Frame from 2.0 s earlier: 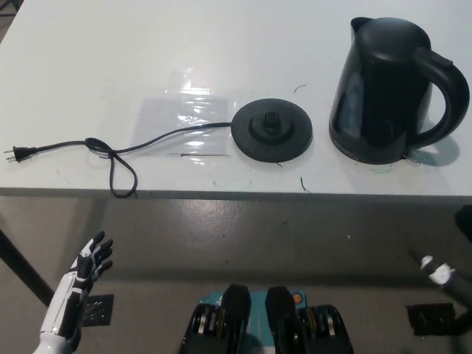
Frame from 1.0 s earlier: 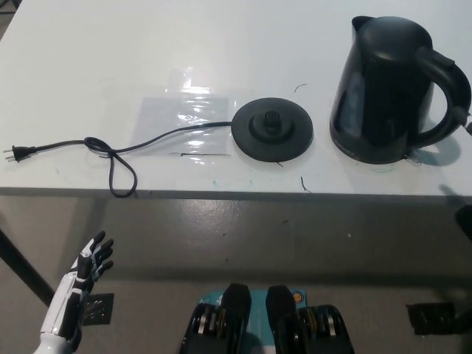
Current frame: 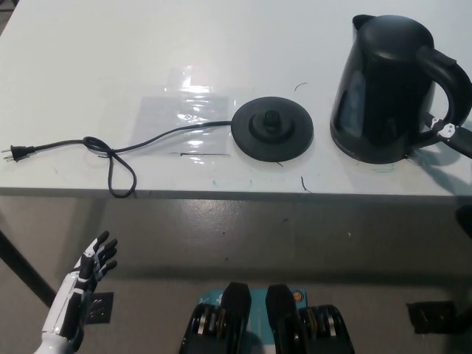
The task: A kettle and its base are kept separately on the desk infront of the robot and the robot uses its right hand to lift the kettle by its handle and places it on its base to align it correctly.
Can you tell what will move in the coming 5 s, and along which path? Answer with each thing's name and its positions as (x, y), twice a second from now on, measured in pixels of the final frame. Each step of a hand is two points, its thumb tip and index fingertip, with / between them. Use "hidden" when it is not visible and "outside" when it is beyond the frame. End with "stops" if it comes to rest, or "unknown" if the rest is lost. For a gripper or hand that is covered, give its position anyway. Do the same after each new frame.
black electric kettle: (390, 91) (390, 91) (396, 91) (404, 93) (410, 92) (410, 85) (414, 75) (409, 52) (374, 40) (333, 45) (313, 46)
left robot hand: (88, 255)/(107, 232) (90, 254)/(108, 232) (90, 254)/(108, 231) (87, 250)/(108, 227) (86, 248)/(109, 225) (87, 247)/(110, 223) (86, 246)/(110, 222) (86, 246)/(111, 222) (86, 246)/(111, 222) (88, 246)/(112, 223) (90, 246)/(114, 223)
right robot hand: (423, 115)/(471, 68) (420, 116)/(470, 73) (450, 87)/(459, 65) (460, 77)/(466, 59) (463, 72)/(469, 56) (449, 65)/(460, 47) (449, 57)/(460, 36) (432, 39)/(446, 12) (393, 26)/(422, 2) (352, 15)/(389, 0) (331, 13)/(367, 0)

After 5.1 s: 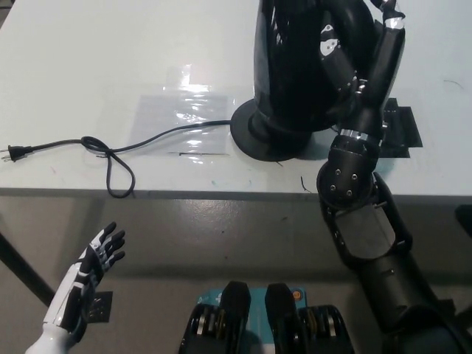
black electric kettle: (310, 46) (296, 41) (274, 37) (271, 55) (274, 63) (273, 81) (273, 84) (273, 84) (274, 83) stops
left robot hand: (91, 246)/(114, 223) (101, 249)/(125, 227) (106, 249)/(130, 227) (107, 250)/(131, 228) (107, 250)/(132, 227) (106, 250)/(131, 228) (107, 250)/(132, 228) (108, 251)/(132, 229) (108, 252)/(132, 231) (108, 256)/(132, 234) (110, 258)/(132, 236)
right robot hand: (327, 13)/(363, 0) (309, 8)/(340, 0) (282, 3)/(311, 0) (279, 18)/(306, 1) (285, 32)/(308, 10) (289, 70)/(312, 47) (283, 88)/(322, 51) (277, 103)/(334, 52) (289, 98)/(345, 40) (332, 74)/(404, 0) (423, 89)/(471, 27)

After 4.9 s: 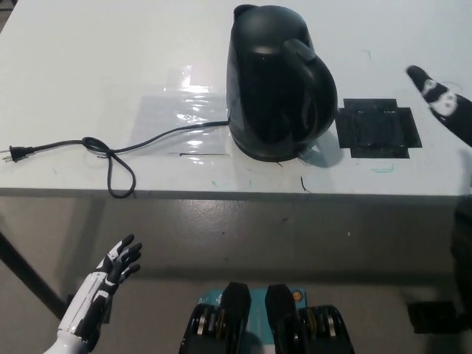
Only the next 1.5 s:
left robot hand: (108, 257)/(132, 236) (111, 257)/(128, 233) (102, 252)/(121, 228) (98, 251)/(118, 227)
right robot hand: (409, 69)/(471, 0) (443, 193)/(471, 149) (417, 295)/(460, 247) (387, 306)/(429, 236)

